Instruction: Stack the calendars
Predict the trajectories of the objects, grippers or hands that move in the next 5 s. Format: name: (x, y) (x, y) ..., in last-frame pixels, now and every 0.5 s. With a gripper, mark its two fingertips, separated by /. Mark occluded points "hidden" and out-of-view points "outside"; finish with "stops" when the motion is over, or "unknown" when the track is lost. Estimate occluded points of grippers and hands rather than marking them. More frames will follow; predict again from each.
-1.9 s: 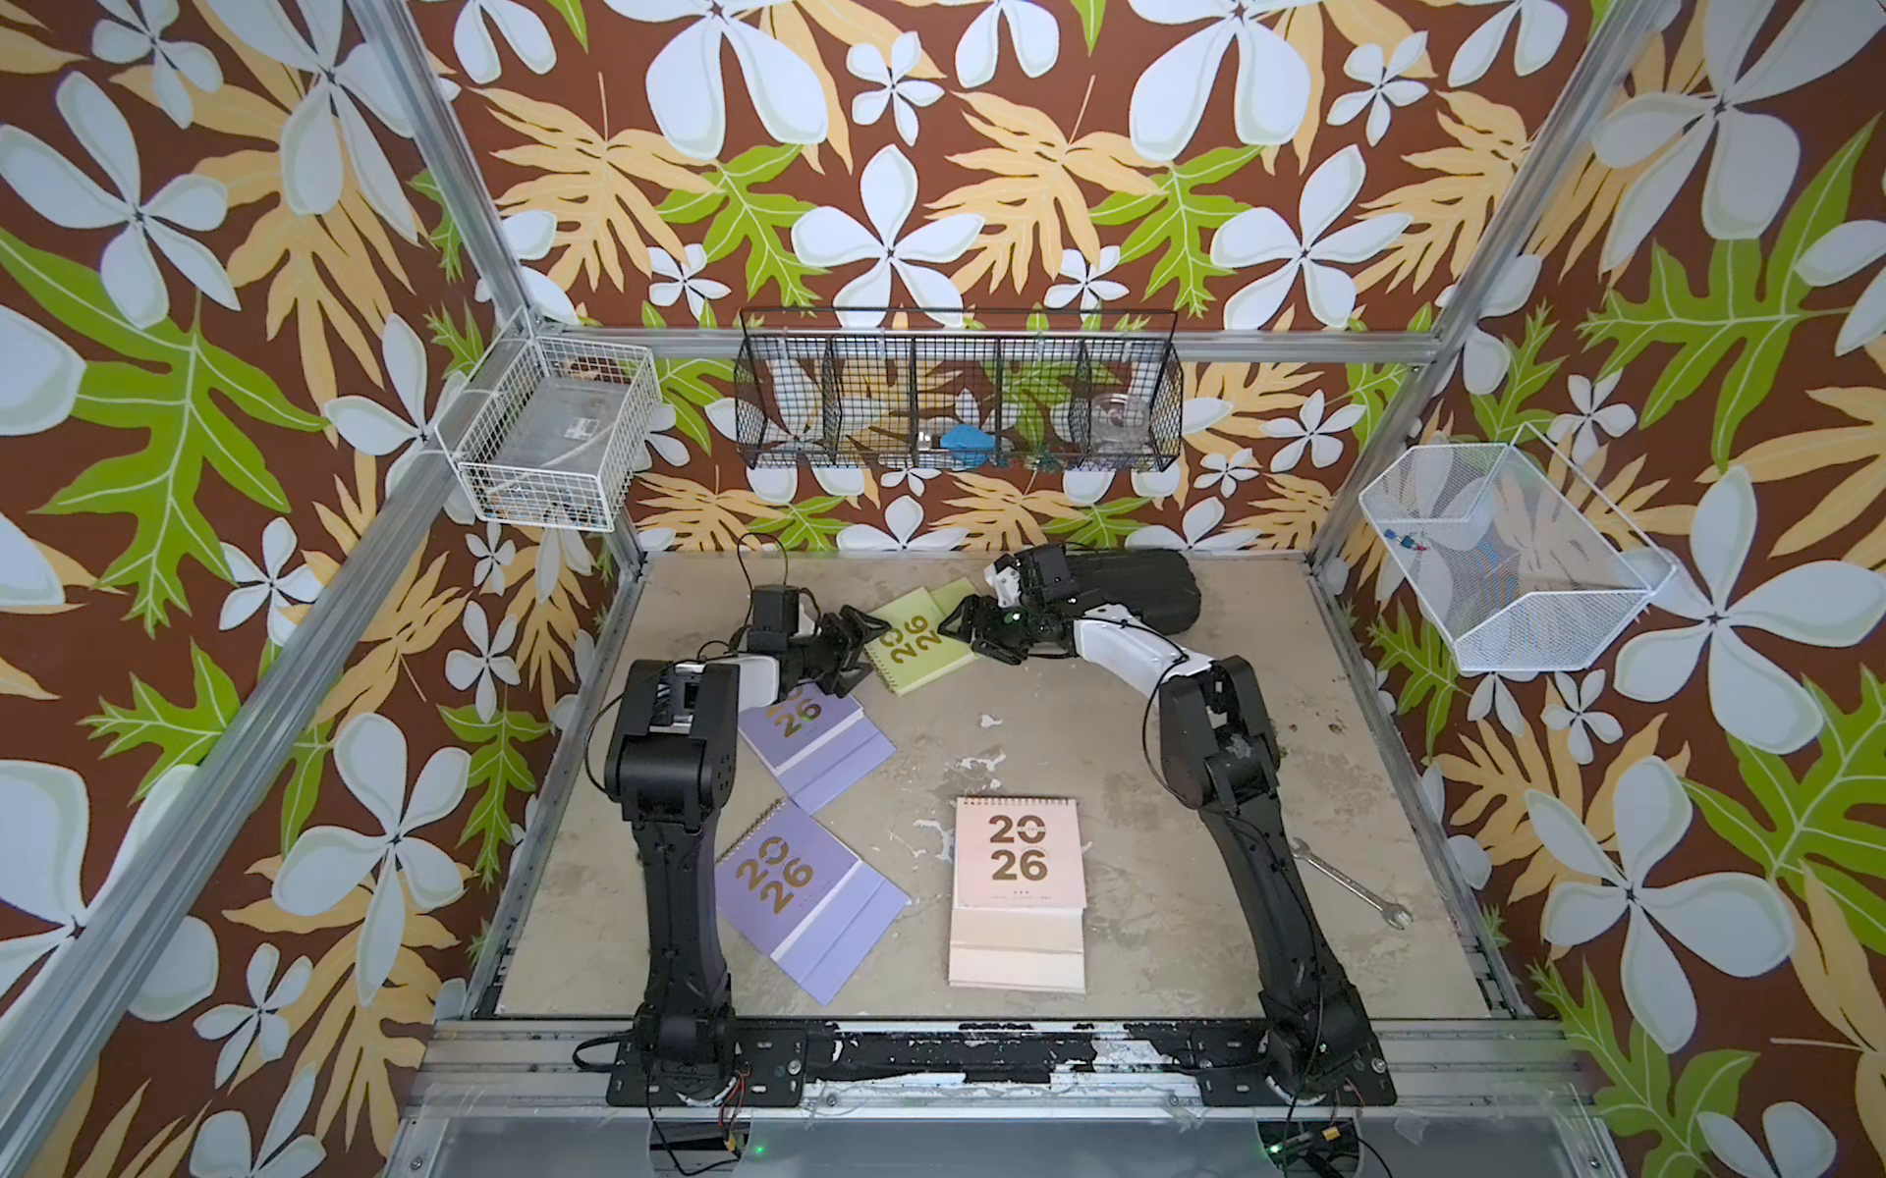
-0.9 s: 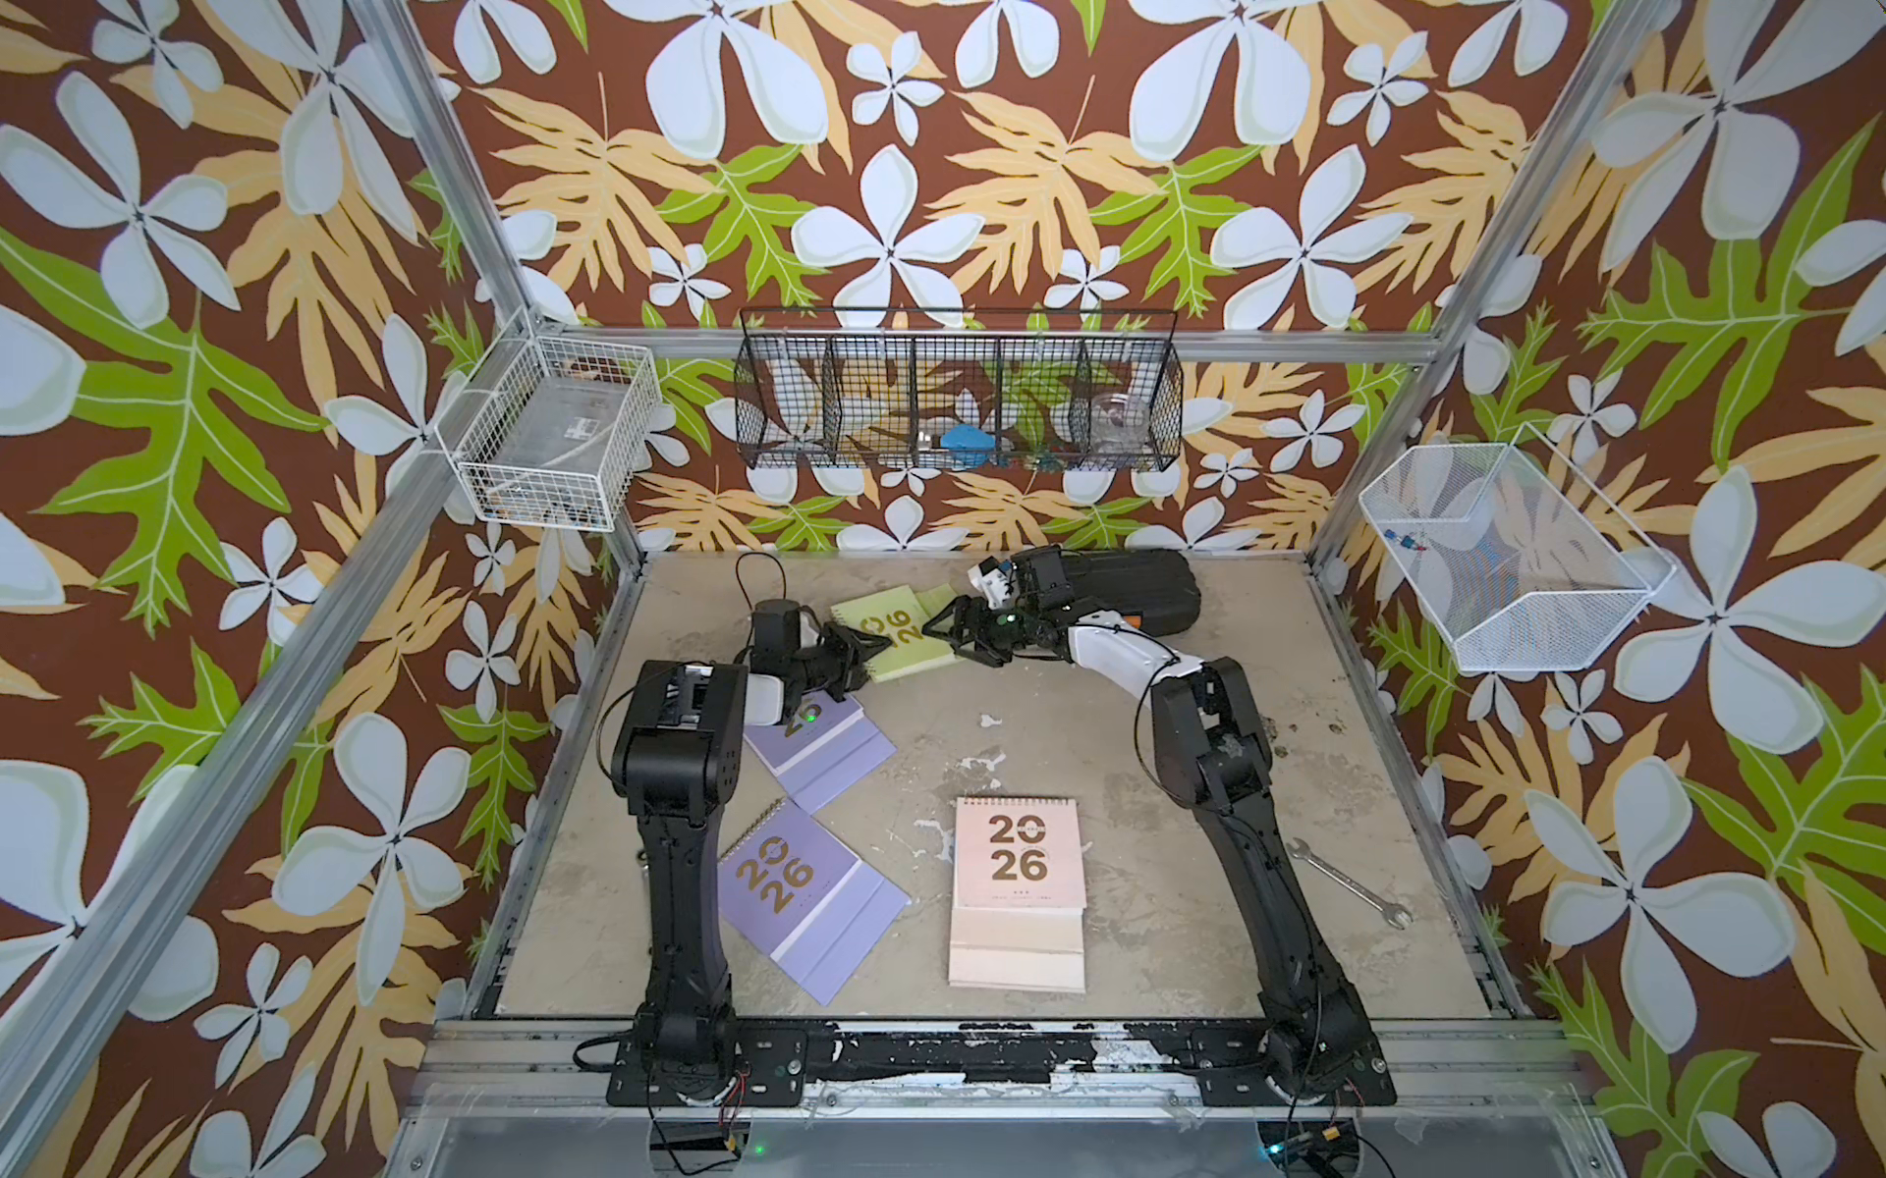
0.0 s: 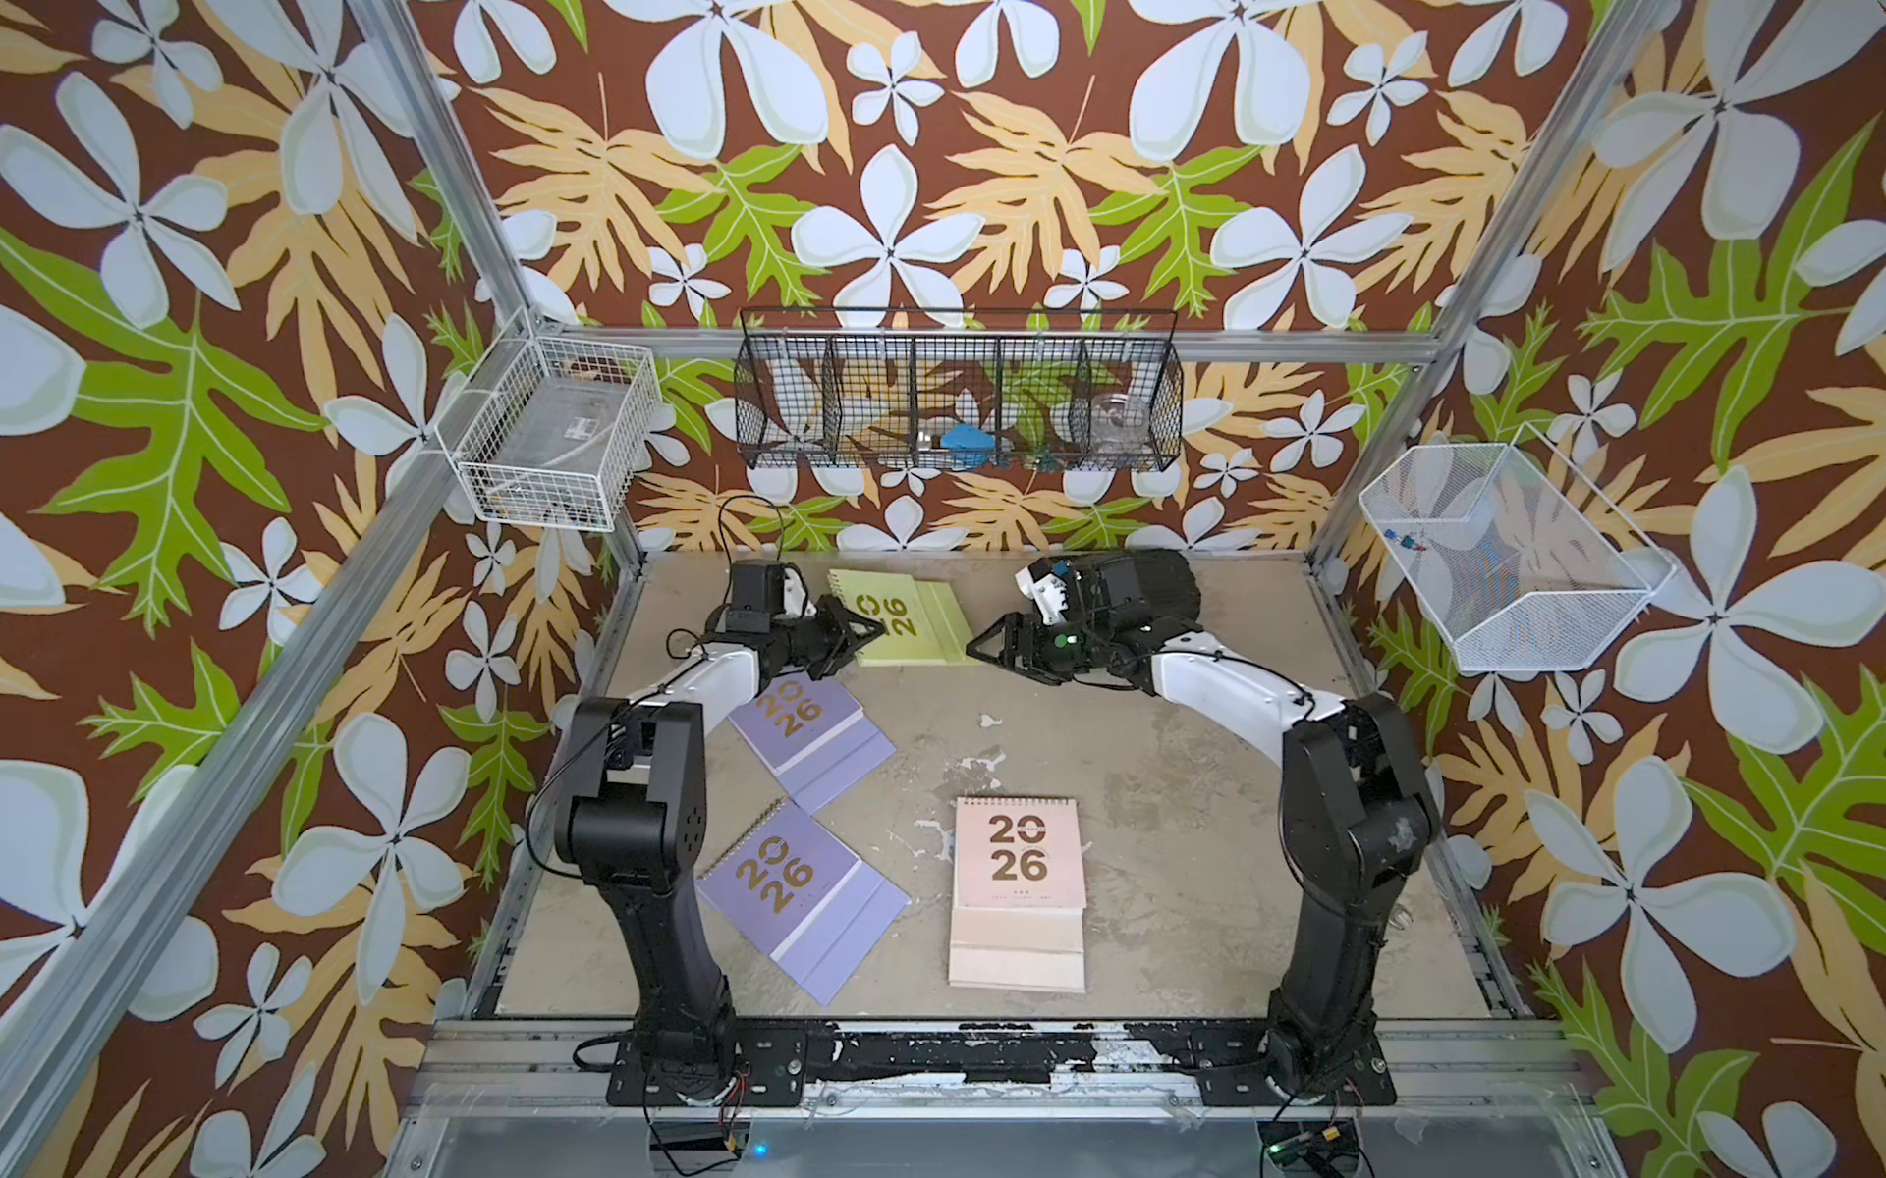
green 2026 calendar: (899, 618) (908, 624) (949, 663) (964, 680) (977, 693) (994, 701) (1025, 697) (1060, 723) (1073, 801) (1066, 841) (1046, 863)
robot's left gripper: (881, 633)/(884, 627) (876, 642)/(882, 641) (906, 676)/(911, 681) (922, 692)/(926, 699) (929, 697)/(933, 705) (922, 682)/(938, 714) (916, 654)/(941, 691) (904, 648)/(934, 668) (872, 686)/(908, 681) (888, 779)/(923, 763) (901, 815)/(932, 792)
robot's right gripper: (968, 649)/(998, 661) (1010, 634)/(1046, 614) (1004, 618)/(1030, 561) (965, 670)/(972, 608) (957, 670)/(958, 637) (961, 673)/(961, 663) (1010, 645)/(1014, 637) (1080, 651)/(1085, 649) (1115, 736)/(1119, 737) (1111, 794)/(1113, 796) (1087, 815)/(1089, 818)

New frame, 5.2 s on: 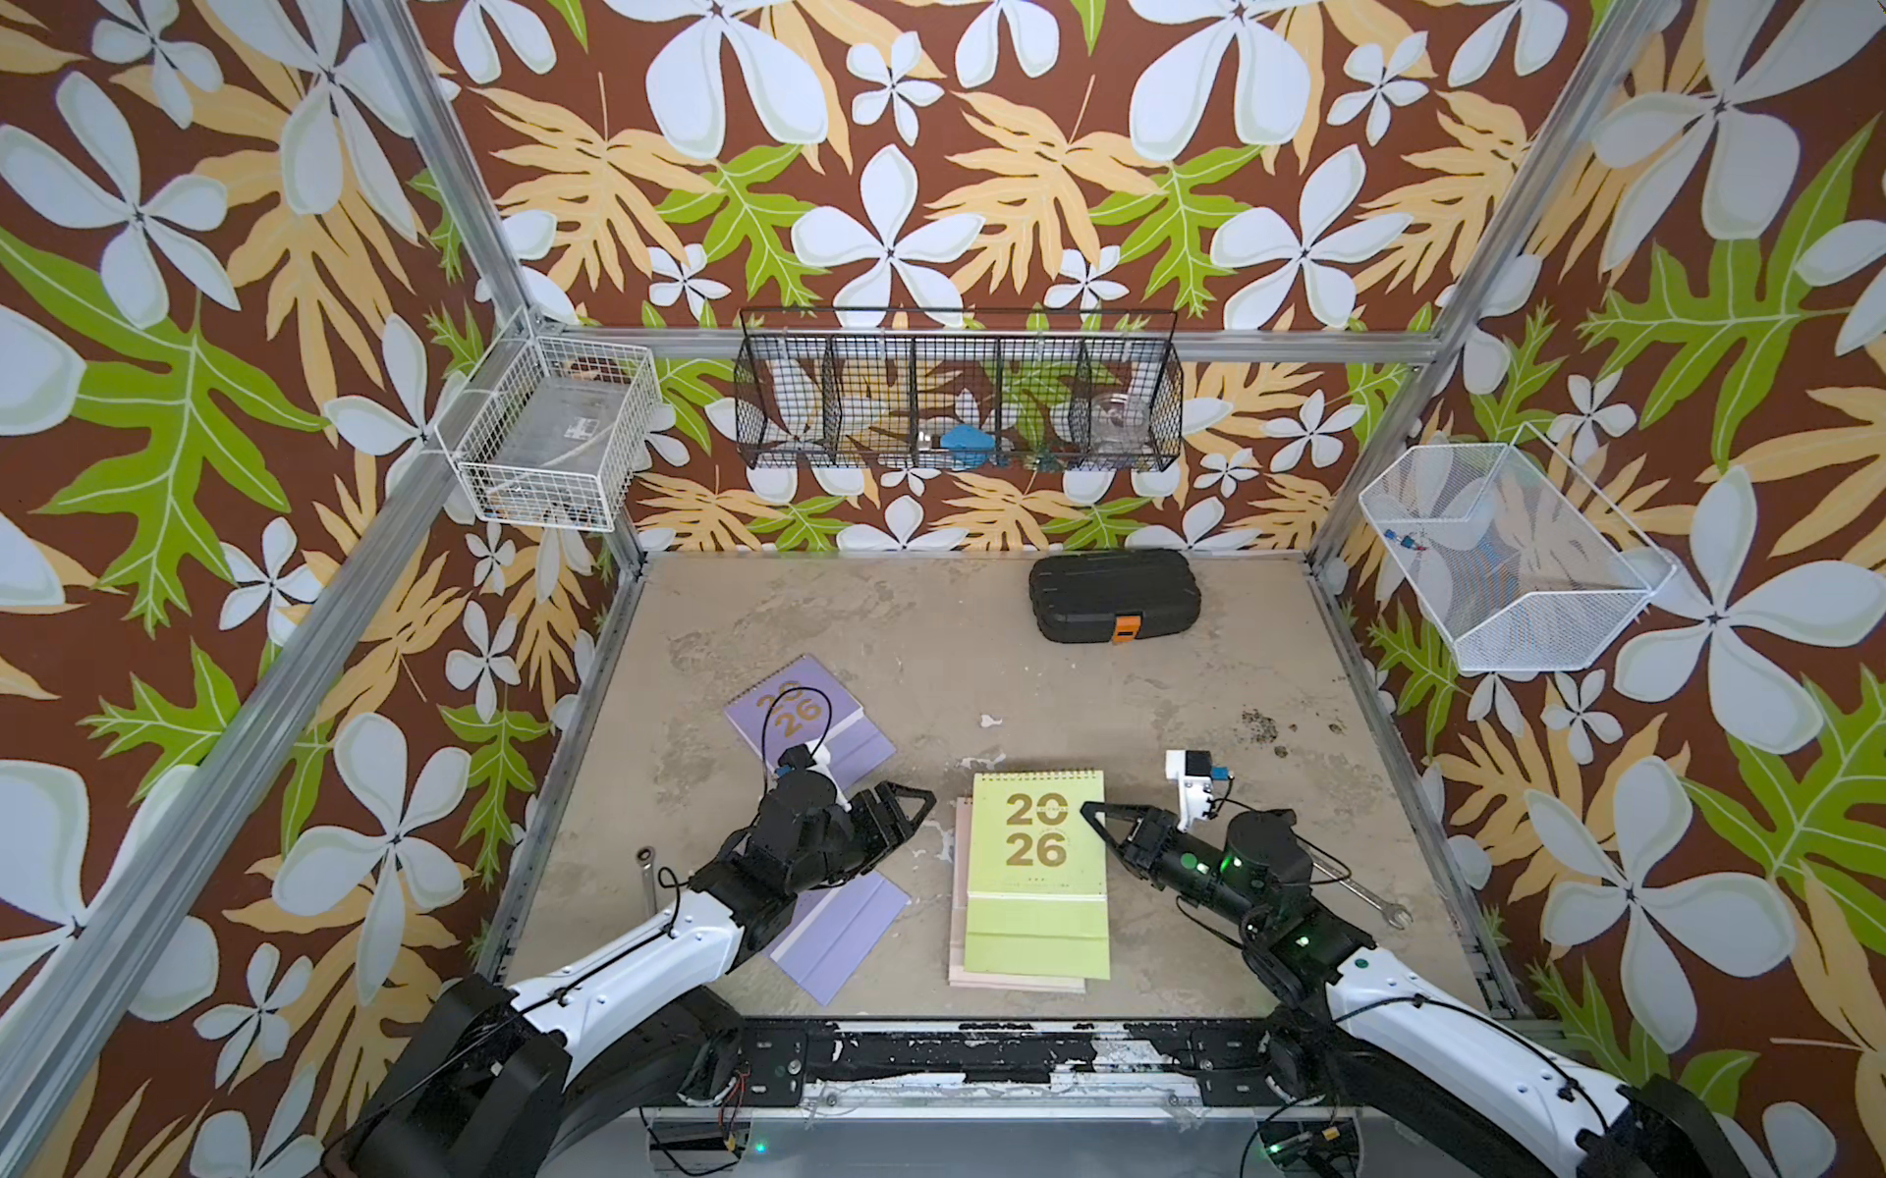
robot's left gripper: (905, 823)/(933, 799) (921, 830)/(946, 803) (937, 831)/(962, 805) (941, 835)/(966, 809) (948, 836)/(974, 811) (949, 836)/(975, 811) (950, 836)/(975, 811) (949, 836)/(975, 810) (948, 824)/(975, 799) (877, 783)/(911, 753) (776, 836)/(831, 789)
robot's right gripper: (1083, 809)/(1085, 812) (1072, 812)/(1075, 815) (1066, 815)/(1069, 819) (1062, 818)/(1065, 821) (1061, 820)/(1064, 824) (1063, 824)/(1069, 831) (1063, 825)/(1072, 834) (1062, 821)/(1078, 836) (1073, 807)/(1095, 829) (1062, 769)/(1096, 785) (979, 727)/(1034, 734)

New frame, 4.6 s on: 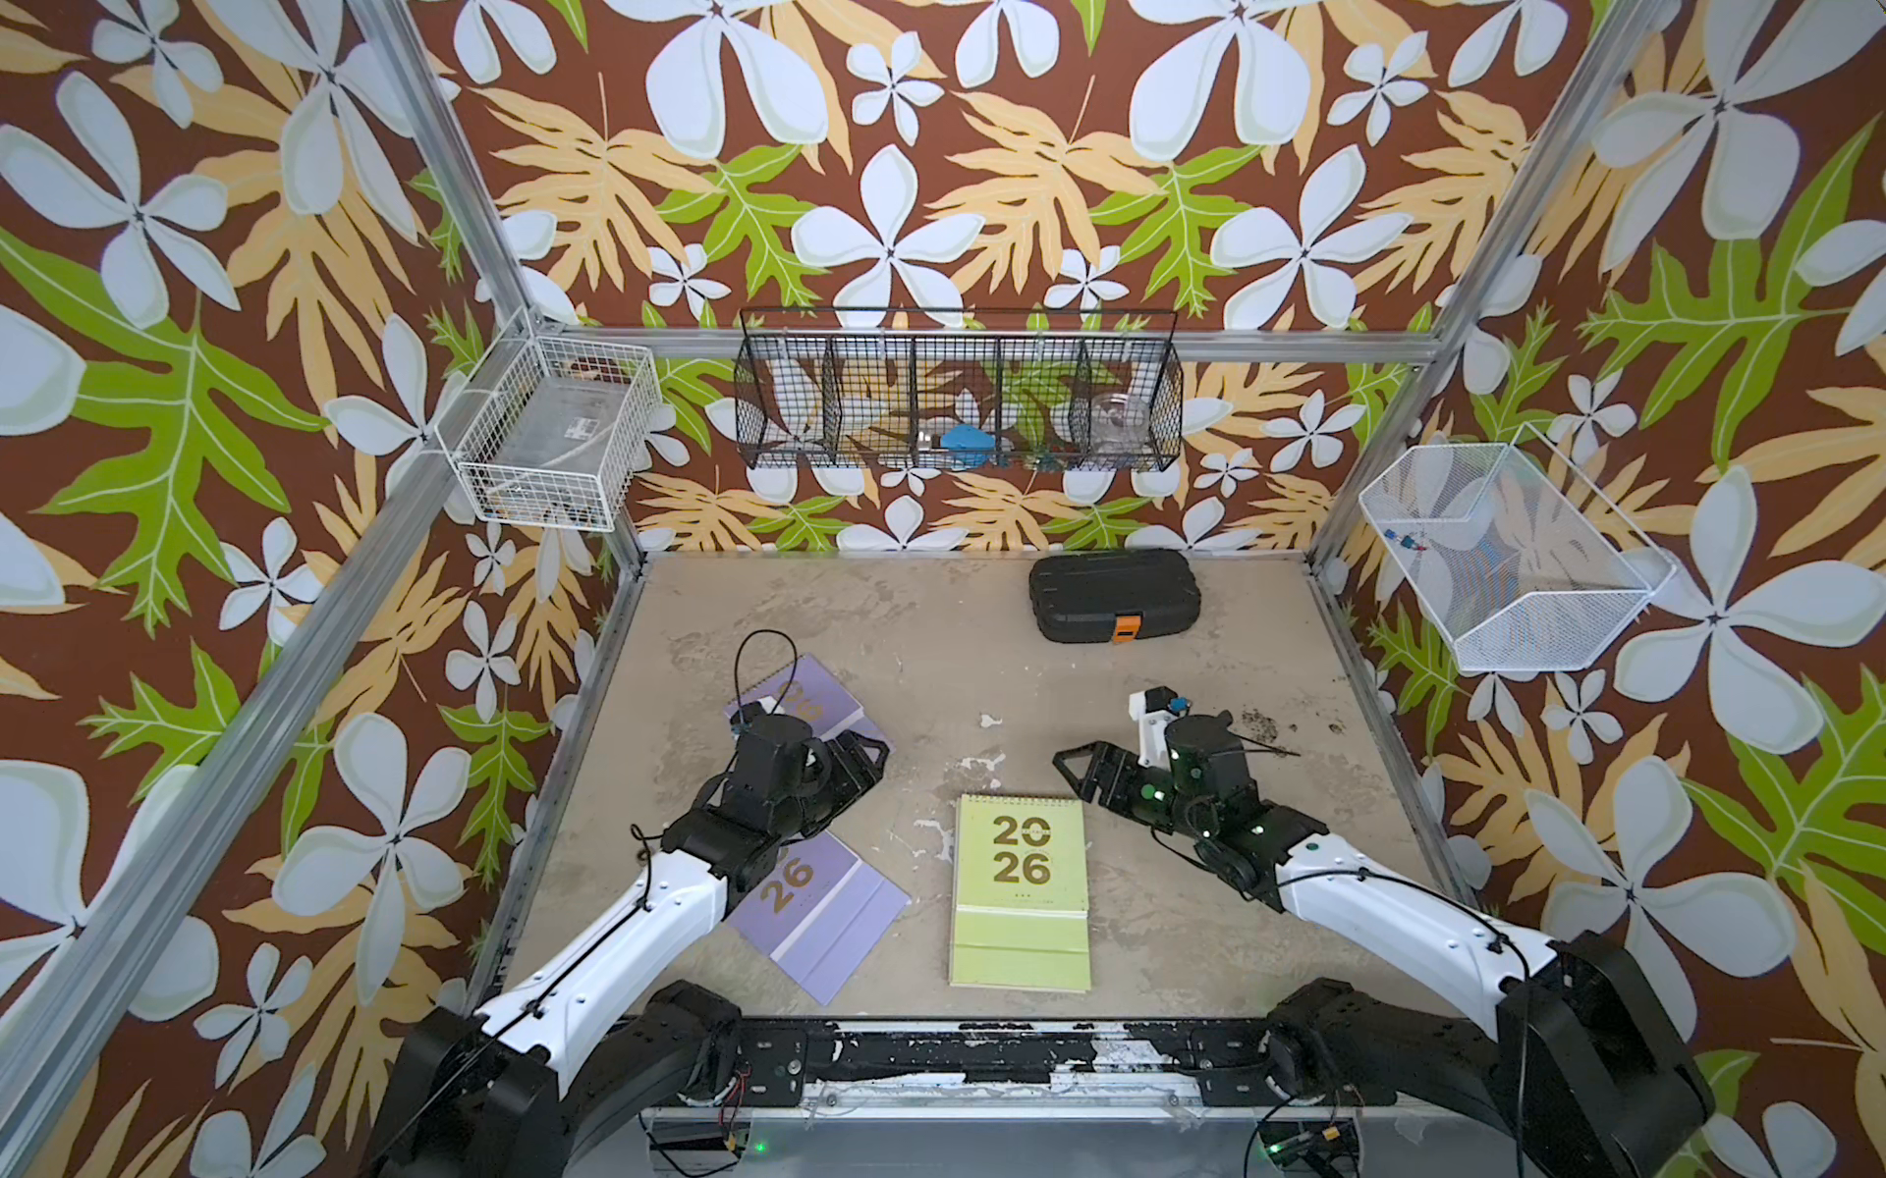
purple 2026 calendar: (805, 895) (805, 895) (805, 895) (805, 895) (807, 895) (811, 899) (812, 897) (815, 879) (838, 842) (943, 783) (1003, 815)
robot's left gripper: (850, 782)/(886, 749) (762, 842)/(821, 791) (727, 894)/(783, 830) (723, 937)/(769, 863) (728, 939)/(769, 864) (736, 920)/(771, 846) (741, 909)/(774, 836) (748, 913)/(780, 839) (746, 869)/(781, 797) (789, 802)/(819, 745) (865, 795)/(899, 752)
robot's right gripper: (1055, 758)/(1092, 774) (959, 726)/(1014, 731) (858, 756)/(913, 752) (837, 795)/(889, 795) (821, 829)/(873, 826) (808, 841)/(848, 841) (809, 844)/(836, 849) (819, 835)/(828, 838) (849, 795)/(854, 796) (976, 733)/(981, 736) (1046, 777)/(1050, 781)

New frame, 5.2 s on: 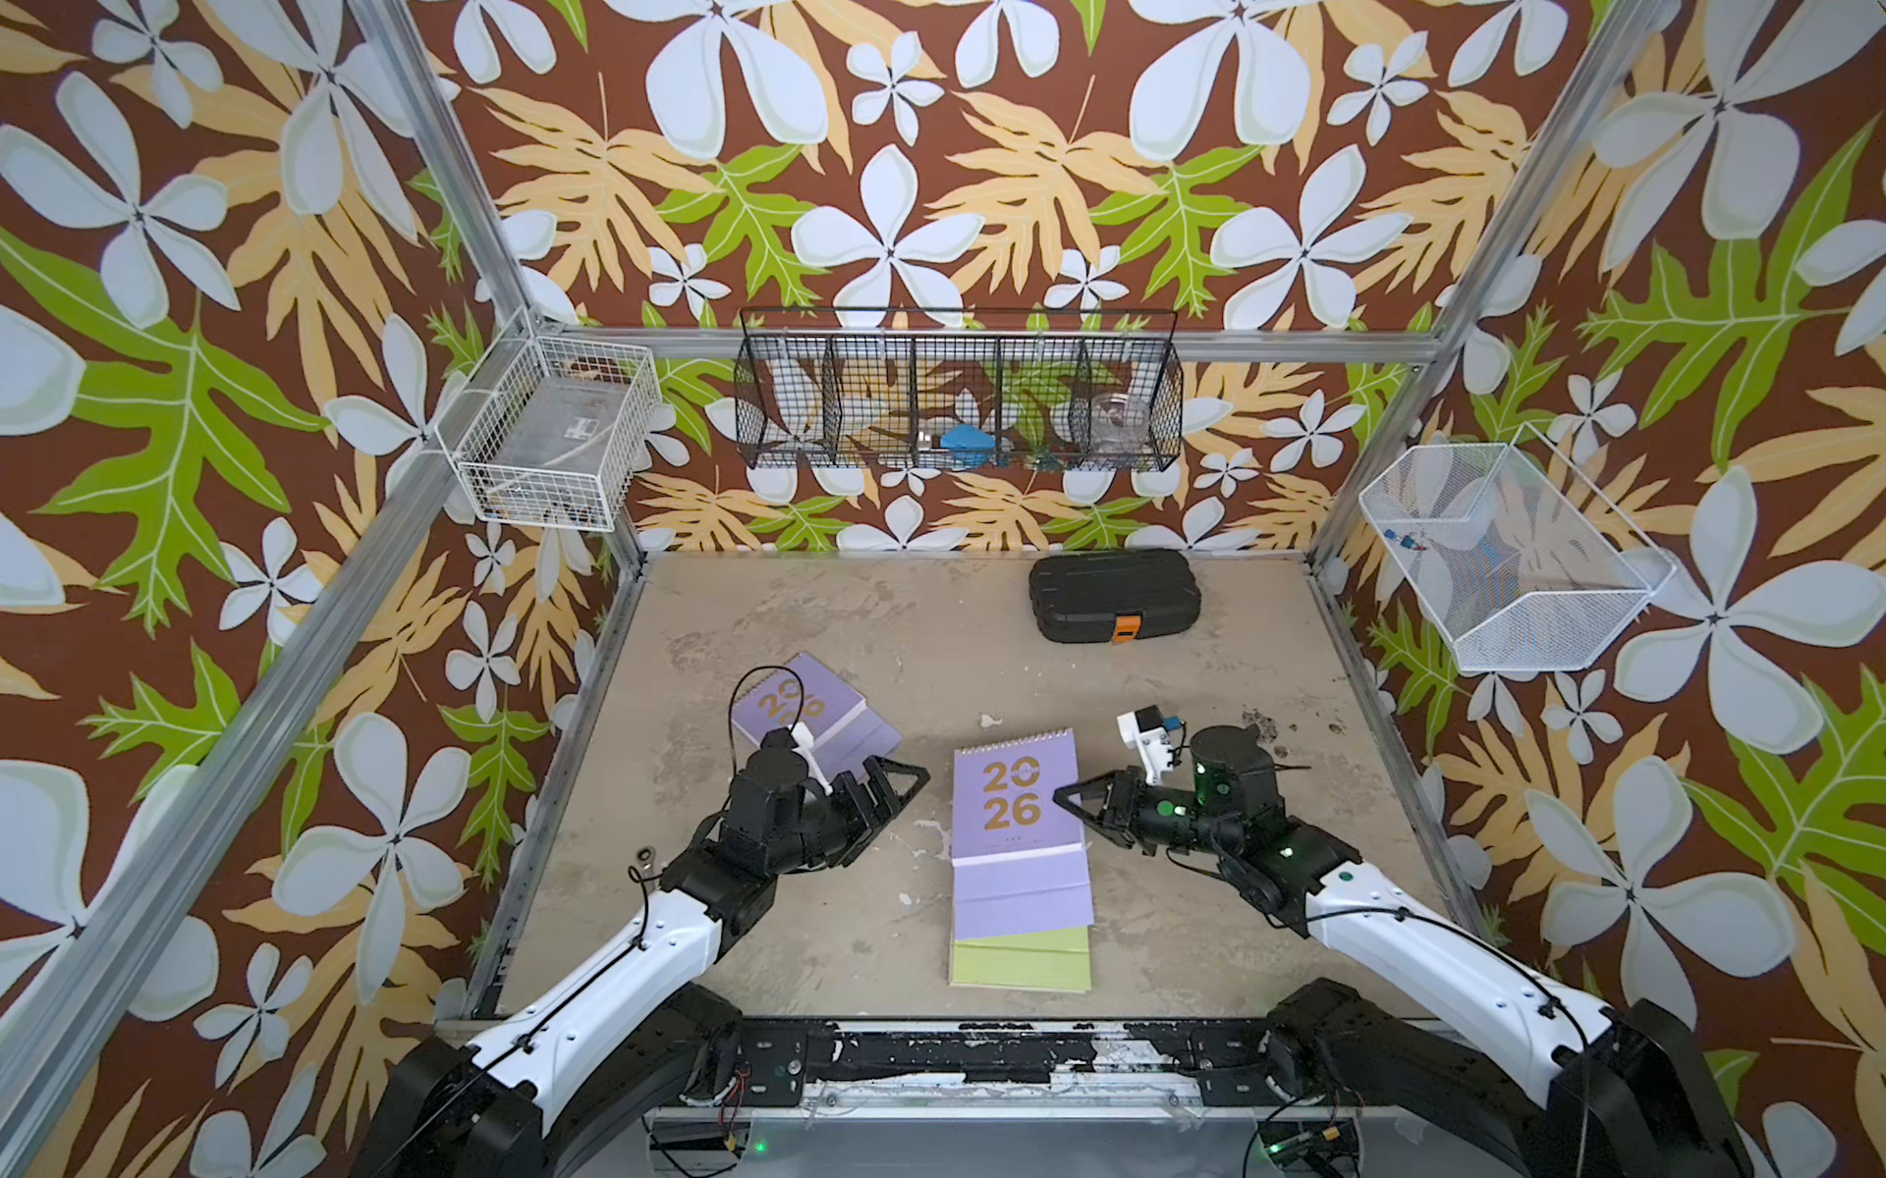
purple 2026 calendar: (1020, 833) (1028, 869) (1025, 872) stops
robot's left gripper: (889, 814)/(925, 775) (911, 834)/(943, 795) (927, 843)/(959, 804) (939, 845)/(971, 807) stops
robot's right gripper: (1055, 796)/(1059, 800) (1066, 833)/(1069, 837) (1062, 836)/(1065, 840) (1063, 842)/(1066, 846) (1064, 844)/(1067, 847) (1067, 845)/(1072, 850) (1069, 846)/(1079, 855) (1060, 846)/(1076, 858) (1072, 833)/(1104, 849) (1111, 872)/(1158, 886) (1094, 900)/(1141, 912)

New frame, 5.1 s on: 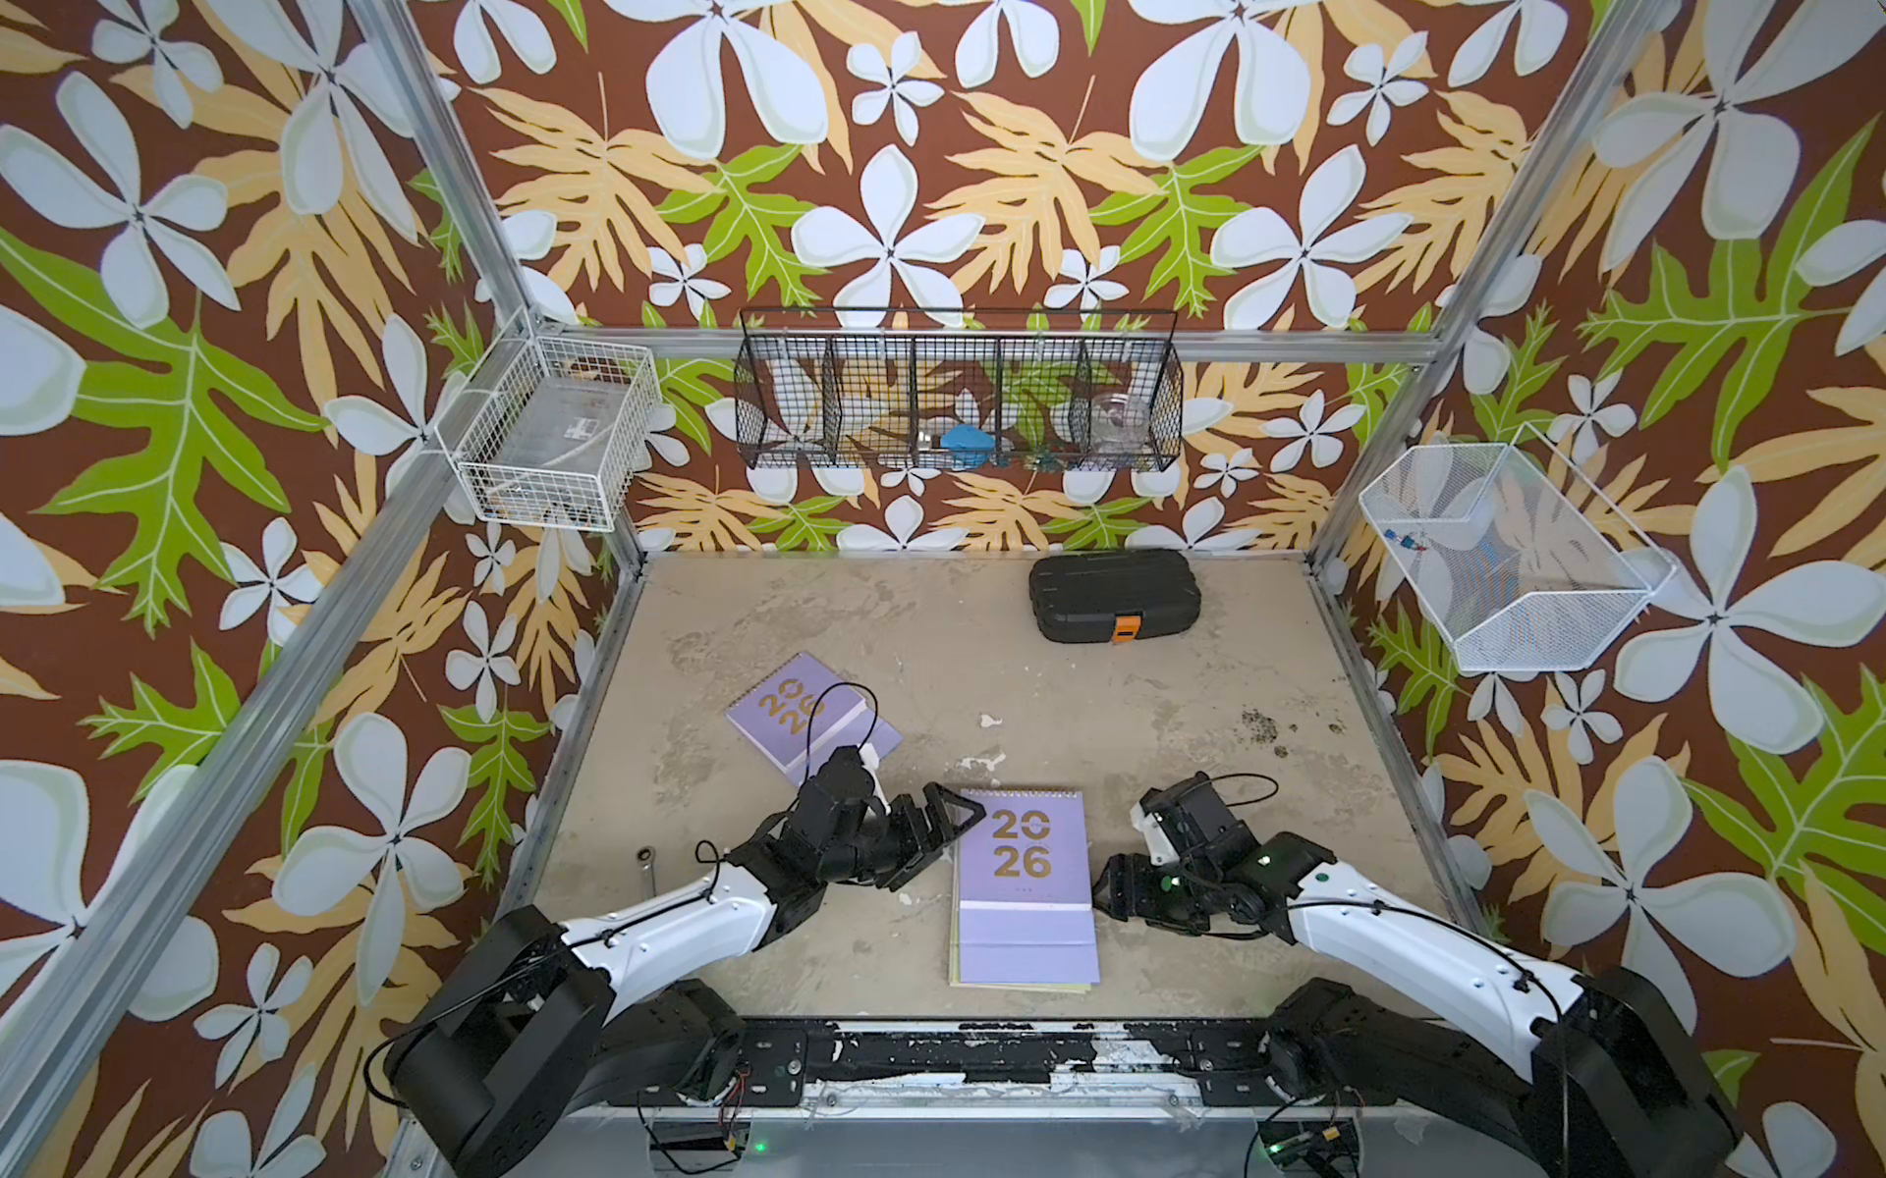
robot's left gripper: (942, 848)/(983, 812) (943, 846)/(984, 810) (830, 777)/(875, 731) (745, 752)/(784, 699) (745, 744)/(763, 714) (744, 738)/(758, 710) (755, 739)/(769, 710) (766, 734)/(778, 710) (780, 728)/(790, 707) (787, 725)/(791, 711) (790, 698)/(791, 691)
robot's right gripper: (1090, 900)/(1135, 911) (1087, 900)/(1132, 910) (1096, 802)/(1144, 810) (1006, 679)/(1049, 685) (929, 667)/(967, 672) (895, 669)/(930, 678) (872, 690)/(906, 702) (866, 692)/(898, 707) (849, 696)/(874, 715) (849, 691)/(872, 712) (892, 649)/(912, 672)

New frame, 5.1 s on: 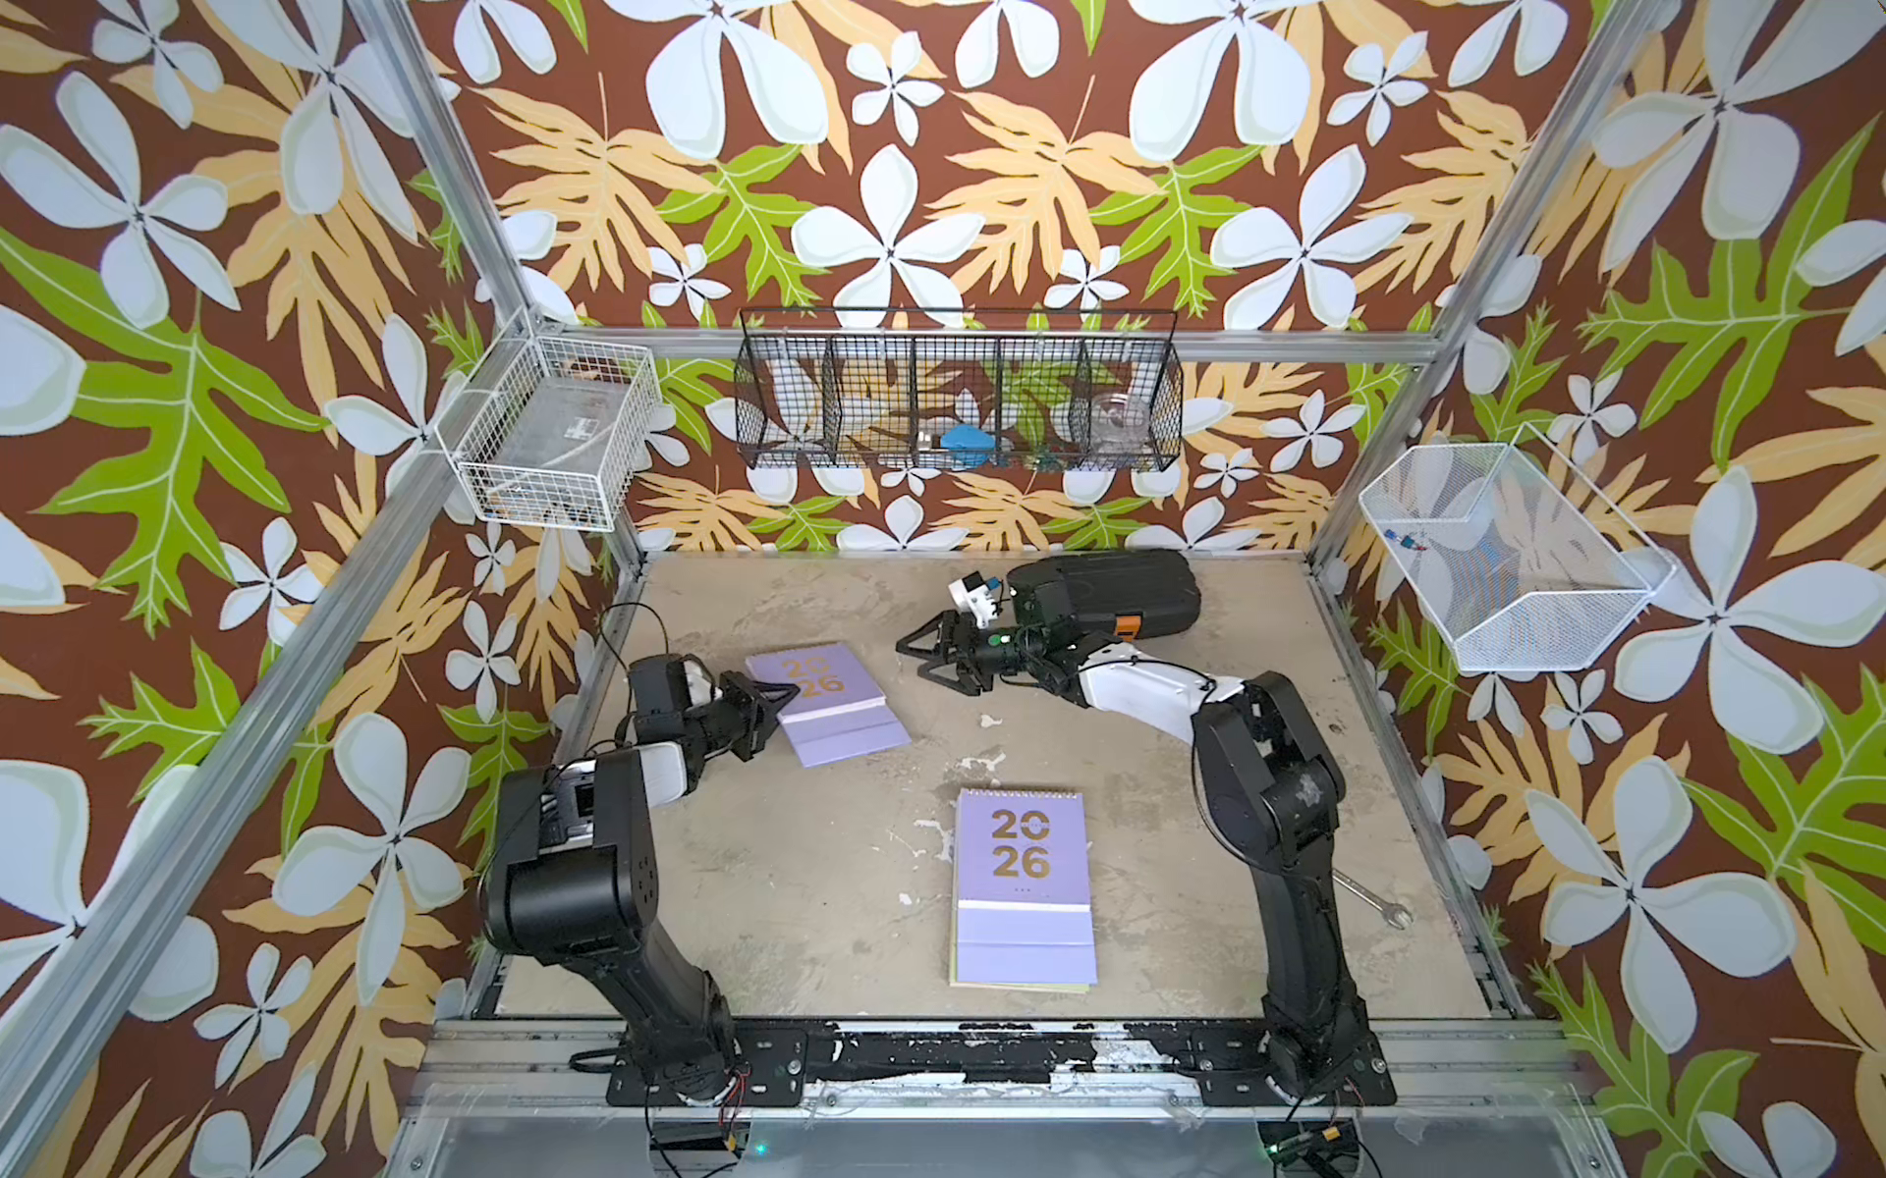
purple 2026 calendar: (825, 704) (887, 689) (925, 692) (937, 700) (961, 731) (1011, 797) (1039, 851) (1038, 866) stops
robot's left gripper: (796, 696)/(798, 689) (854, 680)/(854, 673) (889, 681)/(889, 674) (898, 685)/(898, 675) (895, 713)/(895, 681) (899, 758)/(901, 725) (924, 799)/(930, 766) (947, 811)/(955, 777) stops
robot's right gripper: (898, 646)/(918, 669) (946, 622)/(965, 650) (947, 621)/(963, 647) (959, 637)/(963, 644) (989, 660)/(992, 665) (1048, 724)/(1051, 729) (1078, 781)/(1080, 786) (1074, 795)/(1076, 800) stops

